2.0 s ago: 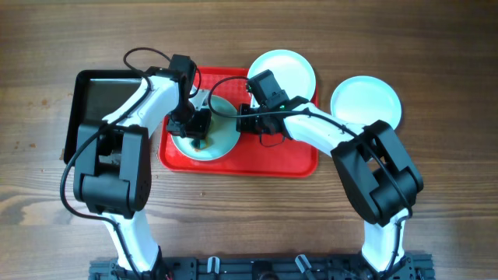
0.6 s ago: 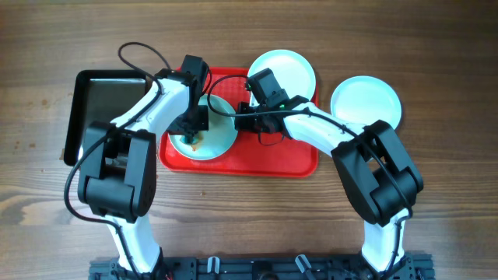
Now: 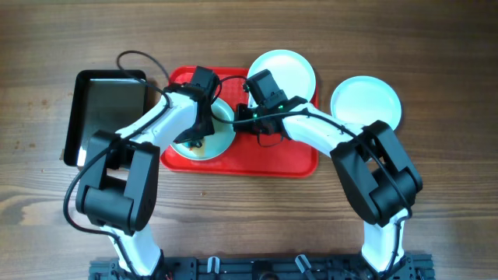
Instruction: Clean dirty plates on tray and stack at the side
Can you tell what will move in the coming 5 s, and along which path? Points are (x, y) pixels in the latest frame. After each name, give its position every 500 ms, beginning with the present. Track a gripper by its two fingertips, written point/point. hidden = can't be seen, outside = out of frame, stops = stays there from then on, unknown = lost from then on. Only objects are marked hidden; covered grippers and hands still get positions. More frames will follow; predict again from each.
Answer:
green and yellow sponge: (196, 141) (195, 128) (189, 119) (190, 131) (193, 145) (202, 150) (204, 146) (201, 139) (196, 138) (204, 143) (196, 136)
robot's left gripper: (189, 135)/(189, 135) (174, 116)/(174, 116) (188, 105)/(188, 105) (186, 123)/(187, 123) (193, 144)/(193, 144) (200, 151)/(200, 151) (187, 149)/(187, 149) (191, 137)/(191, 137) (186, 122)/(186, 122) (200, 146)/(201, 146) (182, 129)/(182, 129)

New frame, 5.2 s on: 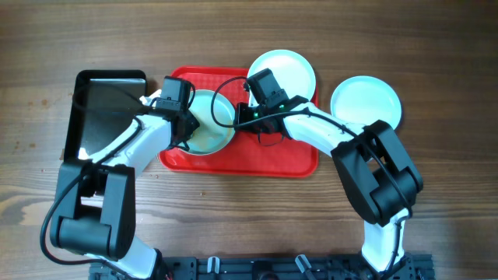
light blue plate: (201, 122) (201, 123) (201, 124) (199, 127) (198, 131) (198, 128) (198, 126) (207, 115) (218, 99) (224, 74) (234, 48)
green and yellow sponge: (186, 131) (195, 133) (191, 124) (194, 126) (205, 142) (184, 132) (162, 122) (144, 122) (129, 124) stops
robot's left gripper: (181, 129)/(182, 129) (196, 131)/(197, 131) (191, 101)/(191, 101) (183, 140)/(183, 140) (208, 145)/(208, 145) (172, 119)/(172, 119) (165, 113)/(165, 113) (123, 118)/(124, 118) stops
robot's right gripper: (235, 123)/(236, 123) (234, 123)/(235, 123) (233, 124)/(233, 124) (229, 127)/(230, 128) (230, 127)/(230, 127) (230, 127)/(230, 127) (227, 125)/(231, 126) (232, 129)/(232, 129) (259, 91)/(260, 91) (255, 75)/(255, 75) (257, 49)/(258, 49)

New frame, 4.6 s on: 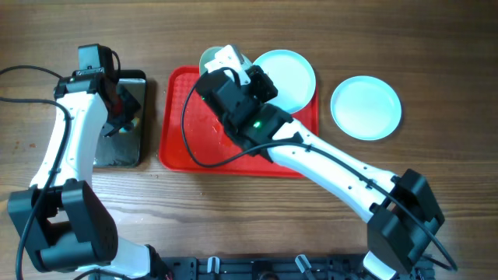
light blue plate: (226, 68) (236, 43) (229, 76) (257, 73) (369, 72) (370, 104) stops
light blue plate: (281, 82) (281, 82) (281, 82) (281, 82) (281, 82) (281, 82) (281, 82) (281, 82) (265, 91) (224, 115) (224, 115)
robot's right gripper: (255, 67)/(255, 67) (258, 47)/(258, 47) (253, 68)/(253, 68) (300, 60)/(301, 59) (418, 89)/(418, 89) (403, 111)/(407, 113) (319, 75)/(331, 79) (304, 95)/(316, 99) (301, 108)/(301, 108) (256, 117)/(258, 117) (253, 102)/(267, 100)

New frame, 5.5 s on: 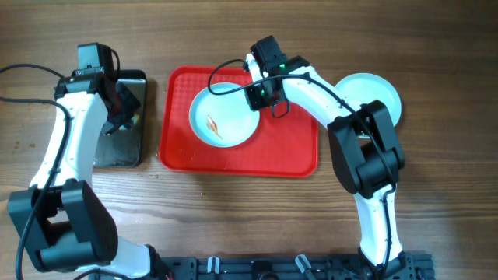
light blue plate: (224, 114) (220, 107) (219, 107) (219, 110) (219, 116) (220, 114) (221, 102) (219, 114) (210, 115) (201, 120) (201, 123)
green and yellow sponge: (130, 121) (158, 113) (191, 98) (200, 100) (203, 117) (215, 129) (211, 112) (214, 127) (220, 117) (203, 119) (206, 125)
robot's left gripper: (123, 115)/(123, 115) (155, 107)/(155, 106) (194, 102)/(194, 102) (204, 98)/(204, 98) (203, 115)/(204, 115) (217, 134)/(217, 134) (203, 105)/(203, 105) (208, 130)/(208, 129) (223, 121)/(223, 121) (193, 117)/(193, 117) (196, 137)/(197, 137)
robot's right gripper: (252, 103)/(254, 102) (250, 110)/(251, 110) (250, 112)/(251, 112) (250, 111)/(250, 112) (250, 112)/(250, 112) (250, 112)/(250, 112) (251, 109)/(251, 109) (249, 112)/(249, 112) (239, 118)/(240, 118) (233, 121)/(233, 121) (234, 123)/(235, 123)

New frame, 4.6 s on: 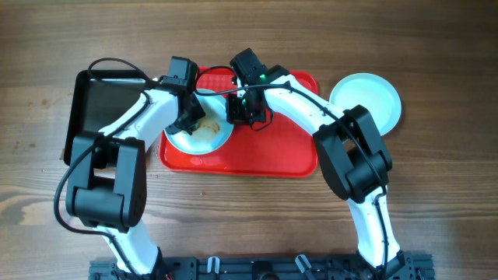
light blue plate: (199, 122) (202, 124) (204, 123) (201, 122) (200, 124) (200, 124) (198, 126) (198, 127) (204, 121) (223, 102) (224, 96)
green and yellow sponge: (195, 121) (210, 127) (220, 122) (211, 111) (206, 120) (215, 126) (205, 121) (204, 121) (203, 119) (212, 113) (232, 104)
robot's left gripper: (186, 122)/(186, 122) (208, 141)/(208, 141) (224, 124)/(224, 124) (204, 107)/(205, 107) (188, 132)/(188, 132) (219, 122)/(219, 122) (200, 121)/(200, 121) (199, 121)/(200, 121) (198, 118)/(198, 118) (197, 115)/(198, 115) (233, 109)/(233, 109)
robot's right gripper: (232, 121)/(232, 121) (235, 123)/(235, 123) (236, 121)/(236, 121) (235, 120)/(235, 120) (233, 123)/(233, 123) (234, 122)/(234, 122) (222, 104)/(229, 103) (223, 102)/(228, 102) (233, 109)/(233, 109) (255, 101)/(255, 101) (254, 103)/(254, 103)

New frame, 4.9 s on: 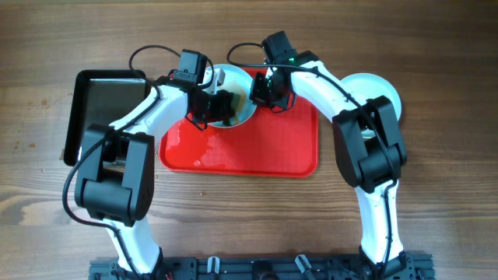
light blue plate: (224, 96) (223, 97) (223, 98) (221, 100) (220, 100) (223, 98) (240, 95) (265, 73) (254, 62) (261, 63) (283, 79)
green and yellow sponge: (233, 107) (230, 92) (237, 86) (214, 98) (186, 108) (166, 114) (155, 119) stops
robot's left gripper: (231, 113)/(231, 113) (231, 103)/(231, 103) (238, 87)/(238, 87) (205, 106)/(205, 106) (192, 96)/(192, 96) (159, 111)/(159, 111) (151, 113)/(151, 113) stops
robot's right gripper: (255, 102)/(256, 102) (254, 103)/(254, 103) (254, 103)/(254, 103) (254, 103)/(254, 103) (248, 102)/(253, 104) (252, 103)/(252, 103) (274, 92)/(274, 92) (299, 72)/(299, 72) (276, 69)/(277, 69) (274, 70)/(275, 70) (321, 75)/(321, 75)

